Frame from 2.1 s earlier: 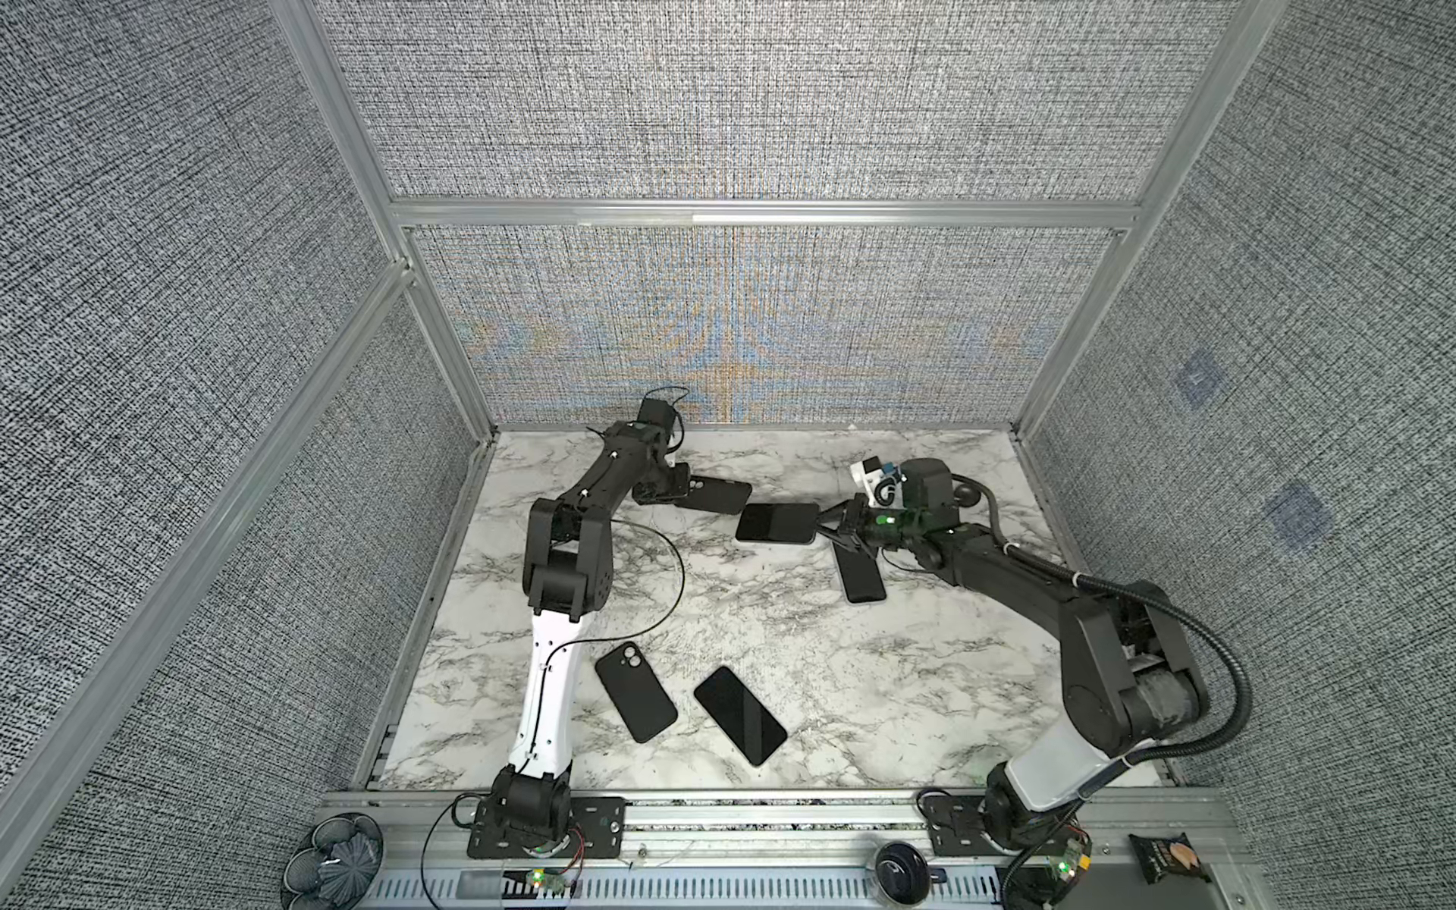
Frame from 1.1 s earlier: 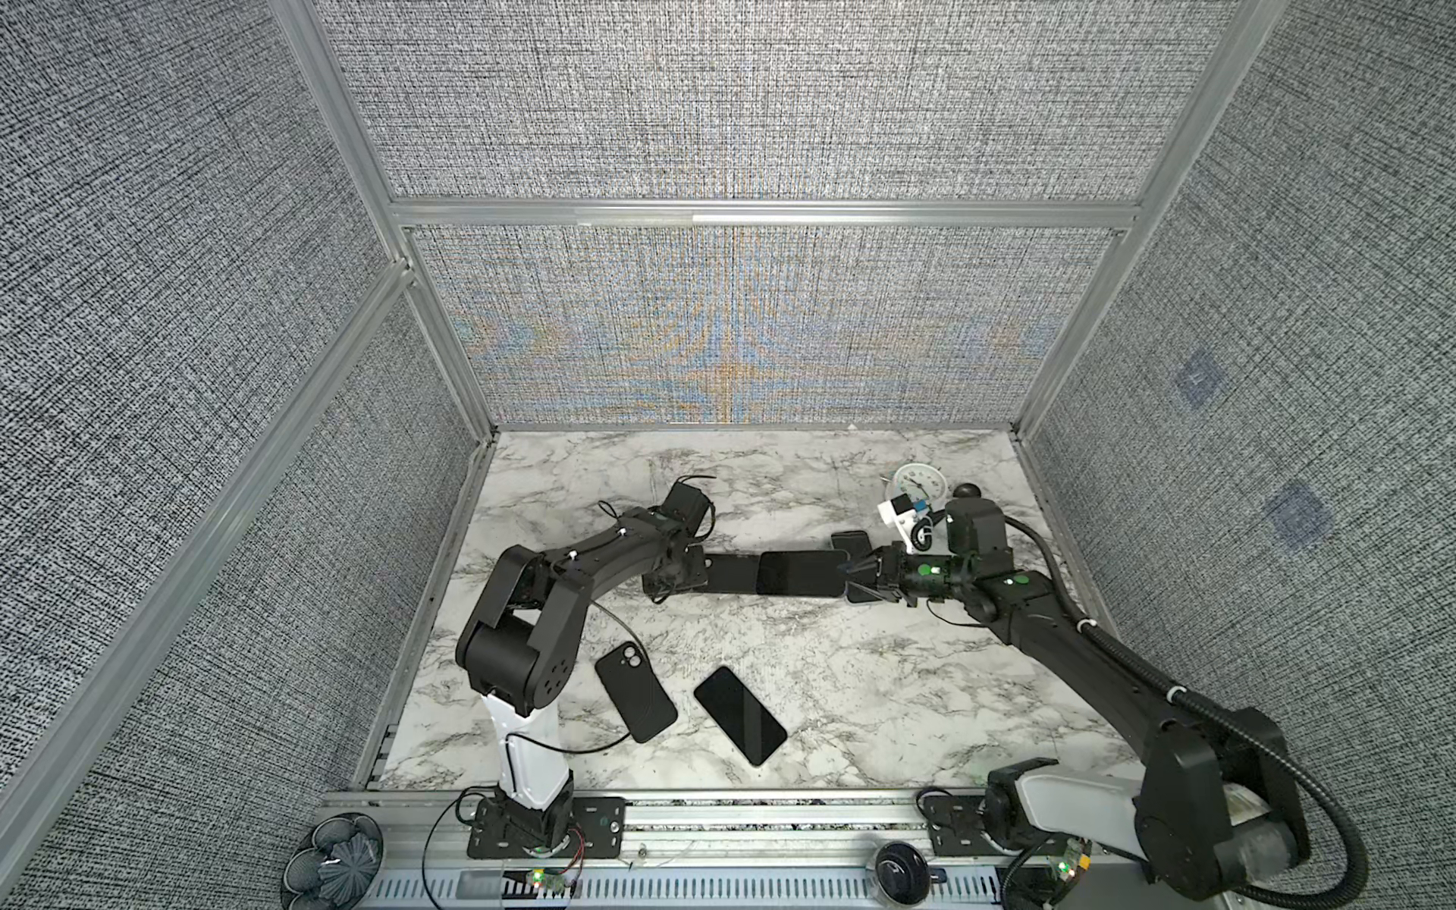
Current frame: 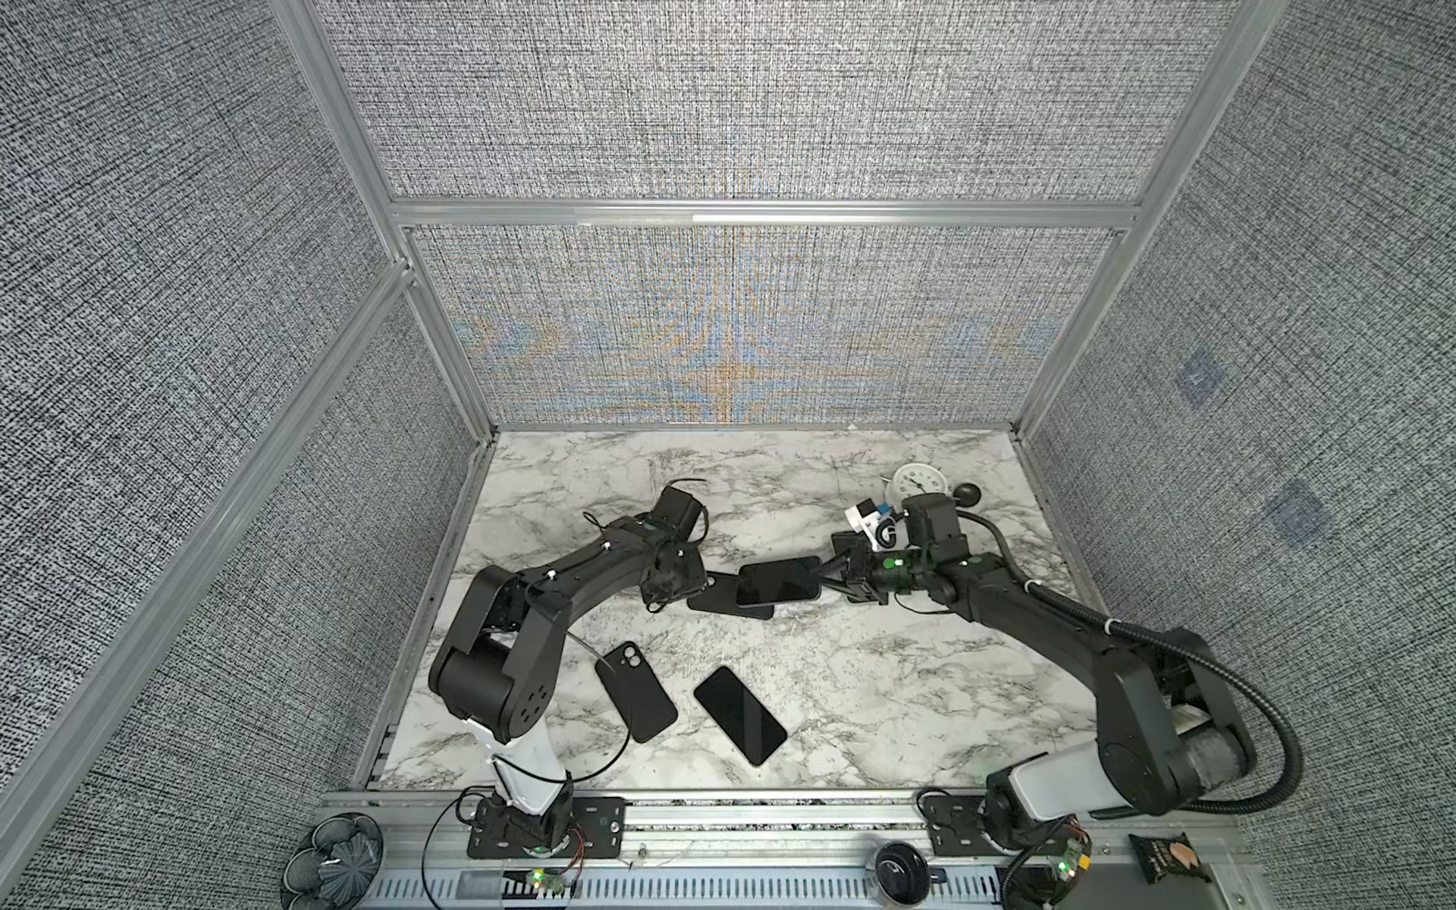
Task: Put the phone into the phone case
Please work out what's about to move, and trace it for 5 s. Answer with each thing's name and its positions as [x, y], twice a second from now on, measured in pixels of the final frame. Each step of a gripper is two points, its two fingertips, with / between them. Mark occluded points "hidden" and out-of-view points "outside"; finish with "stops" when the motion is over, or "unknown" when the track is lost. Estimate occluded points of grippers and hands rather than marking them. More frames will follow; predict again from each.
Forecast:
black smartphone: [778, 580] [762, 586] [751, 583] [743, 584] [736, 586] [735, 587] [733, 588] stops
robot's right gripper: [811, 575]/[812, 577] [793, 581]/[794, 583] [780, 575]/[782, 577] [773, 580]/[774, 581] [770, 584]/[771, 586] [765, 585]/[767, 587] stops

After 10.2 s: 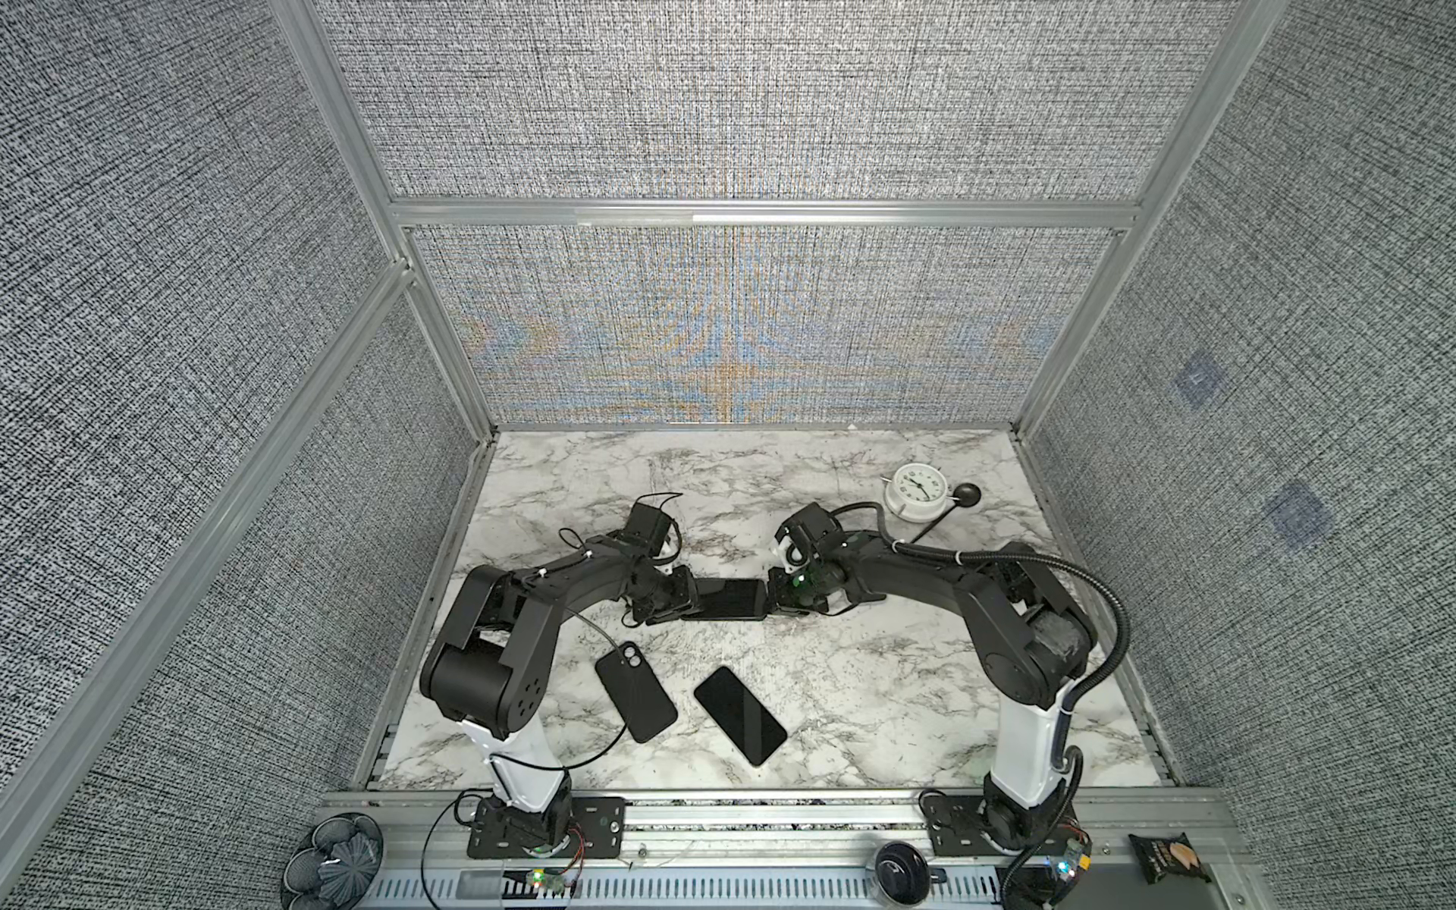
black phone case: [726, 601] [726, 601] [728, 601] [728, 601] [728, 587] [728, 587] [734, 578] stops
robot's left gripper: [682, 616]/[704, 608] [682, 615]/[705, 607] [684, 623]/[710, 616] [698, 625]/[723, 617] [711, 603]/[735, 595] [705, 611]/[730, 602] [710, 577]/[734, 569] [710, 595]/[734, 586] stops
robot's right gripper: [763, 614]/[765, 614] [761, 610]/[767, 610] [744, 574]/[769, 570] [738, 581]/[761, 575] [755, 605]/[770, 602] [755, 596]/[770, 593] stops

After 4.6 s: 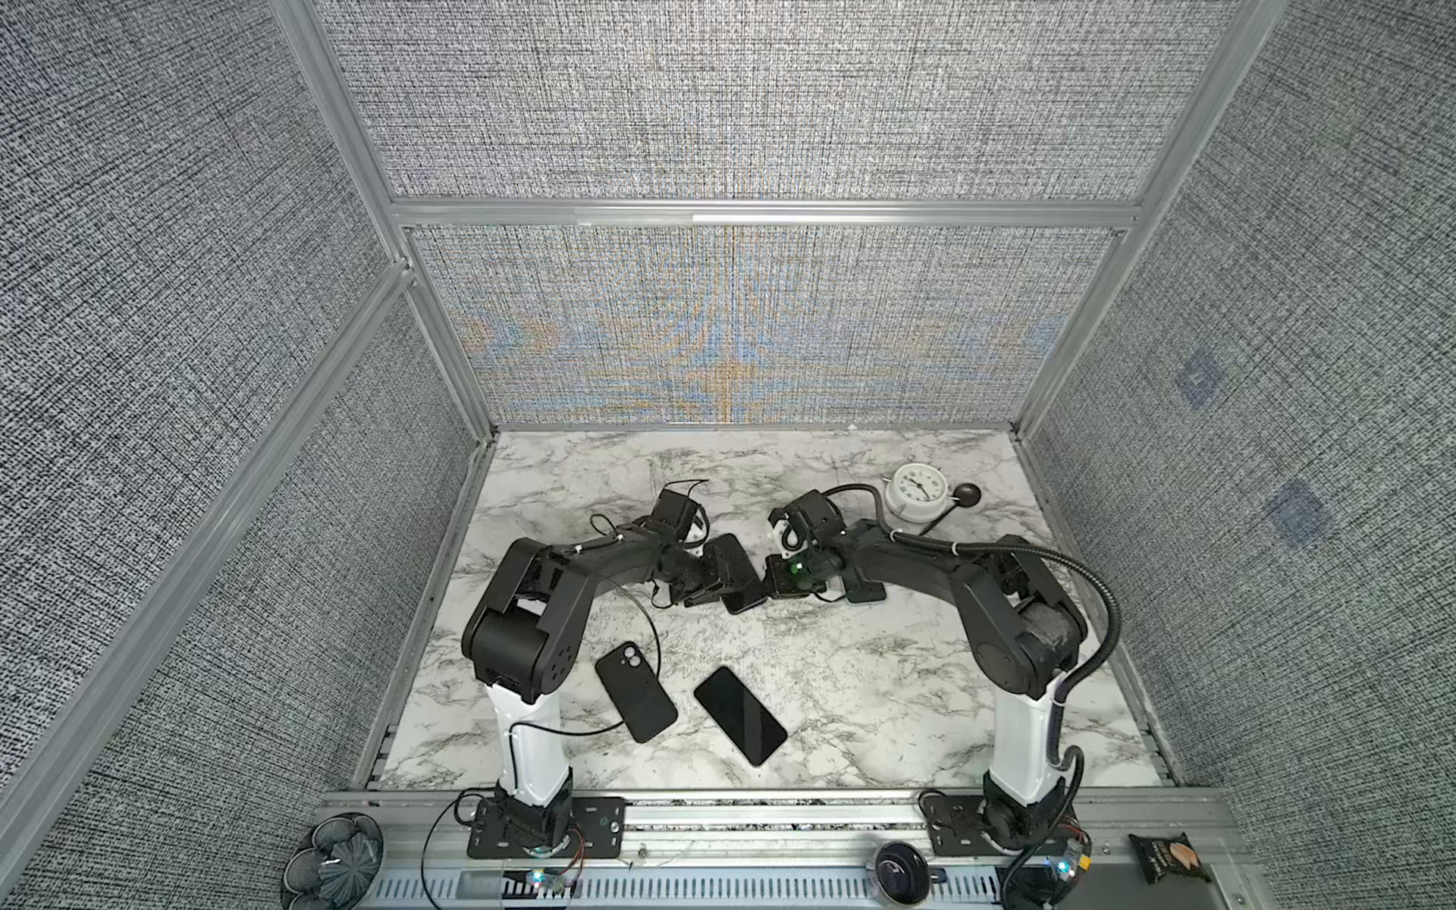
black smartphone: [735, 573] [735, 571] [735, 571] [735, 571] [735, 571] [735, 571] [735, 571] [735, 571] [740, 571] [753, 571] [789, 577]
black phone case: [735, 573] [735, 571] [735, 571] [735, 571] [735, 571] [735, 571] [735, 571] [735, 571] [740, 571] [753, 571] [789, 577]
robot's left gripper: [720, 597]/[740, 587] [722, 596]/[741, 586] [721, 596]/[741, 587] [720, 596]/[741, 587] [720, 596]/[741, 587] [700, 597]/[727, 587] [651, 607]/[699, 593] [621, 620]/[672, 602] stops
robot's right gripper: [761, 592]/[766, 592] [761, 594]/[765, 594] [763, 593]/[769, 592] [762, 588]/[772, 587] [763, 592]/[768, 591] [757, 587]/[777, 583] [728, 586]/[769, 571] [719, 582]/[766, 564] [721, 580]/[761, 565] [737, 577]/[773, 565] [779, 582]/[818, 575]

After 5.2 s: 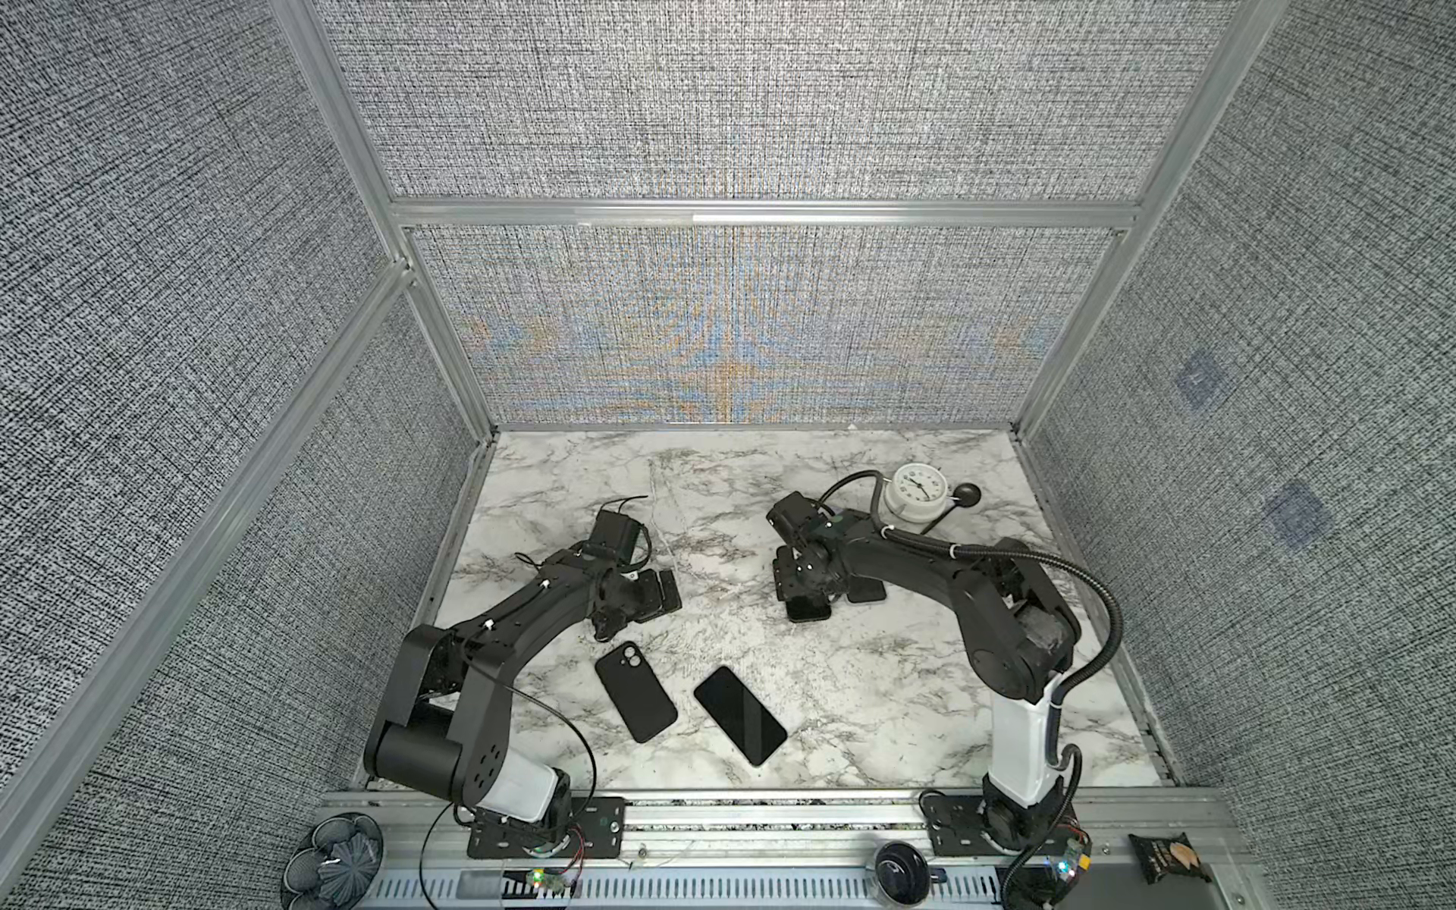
black smartphone: [739, 714] [739, 714] [739, 714] [739, 714] [739, 714] [739, 714] [739, 714] [739, 713] [748, 690] [752, 673] [750, 669]
robot's left gripper: [628, 621]/[678, 602] [630, 625]/[679, 605] [631, 624]/[680, 604] [631, 624]/[680, 604] [634, 644]/[685, 624] [632, 668]/[683, 645] [633, 670]/[684, 646] [635, 667]/[685, 644] [645, 655]/[693, 634] [695, 653]/[721, 636] [712, 645]/[722, 638]
robot's right gripper: [786, 587]/[825, 583] [787, 580]/[825, 578] [788, 579]/[825, 576] [783, 578]/[829, 573] [776, 620]/[822, 602] [742, 723]/[779, 682] [734, 745]/[774, 697] [737, 740]/[770, 705] [748, 717]/[779, 687] [746, 687]/[776, 659] [741, 686]/[771, 658]

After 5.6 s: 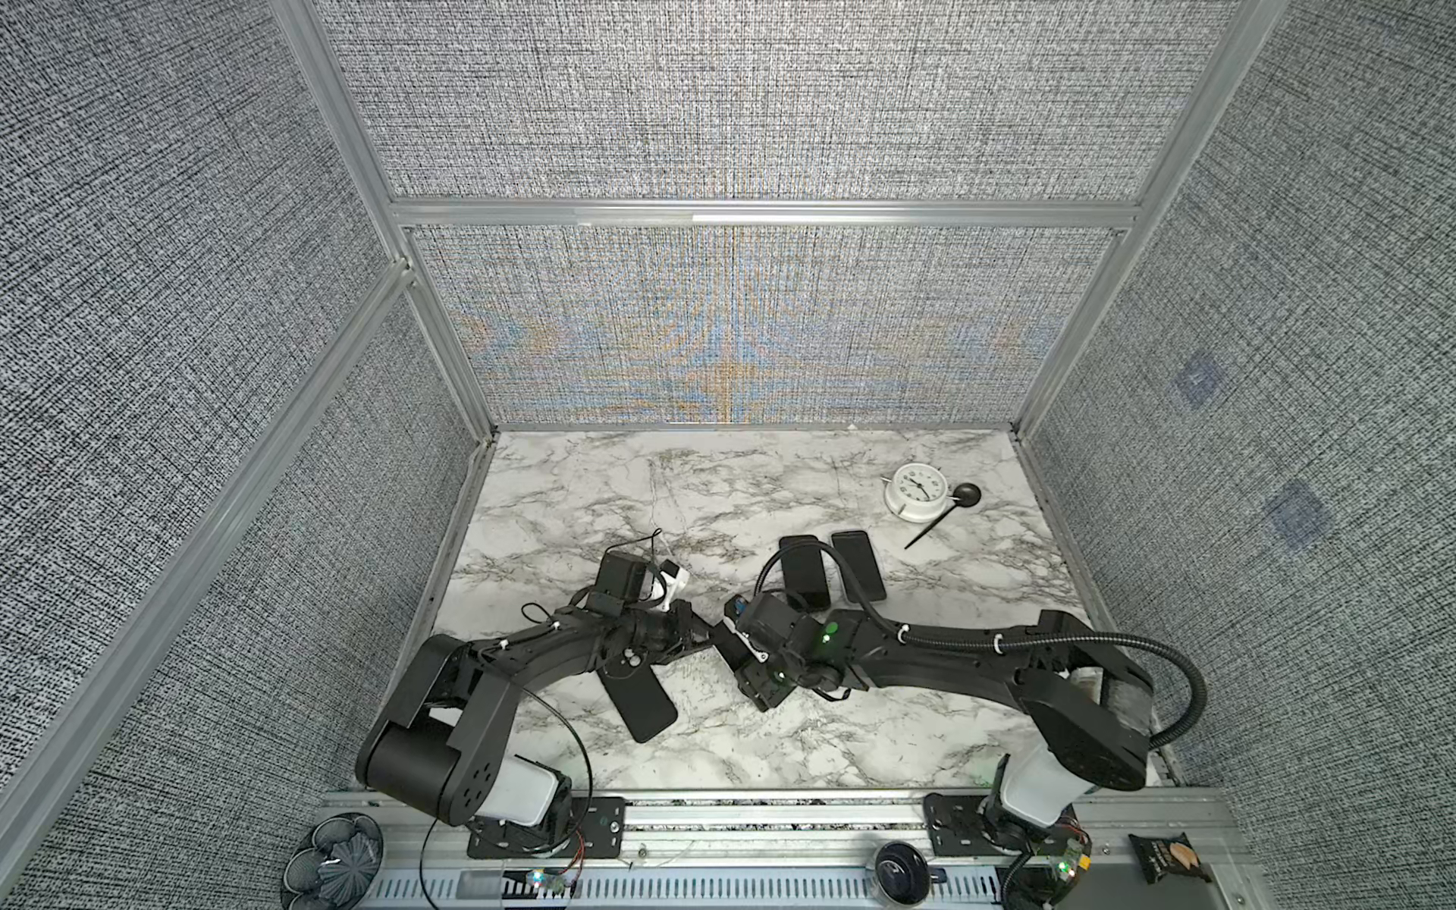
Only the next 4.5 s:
black smartphone: [749, 664] [755, 632] [762, 601] [766, 590] [769, 582] [770, 583] [770, 588] [766, 592] stops
robot's left gripper: [717, 640]/[720, 638] [718, 627]/[720, 625] [727, 586]/[728, 584] [732, 578]/[733, 575] [732, 576]/[732, 574] [730, 580]/[731, 576] [700, 584]/[712, 566] [643, 648]/[679, 619] [614, 699]/[658, 667] [626, 714]/[667, 678]
robot's right gripper: [743, 686]/[773, 658] [744, 662]/[787, 635] [788, 615]/[816, 628] [791, 600]/[801, 617] [797, 593]/[800, 601] [801, 593]/[802, 596] [803, 596]/[804, 599] [795, 595]/[796, 597] stops

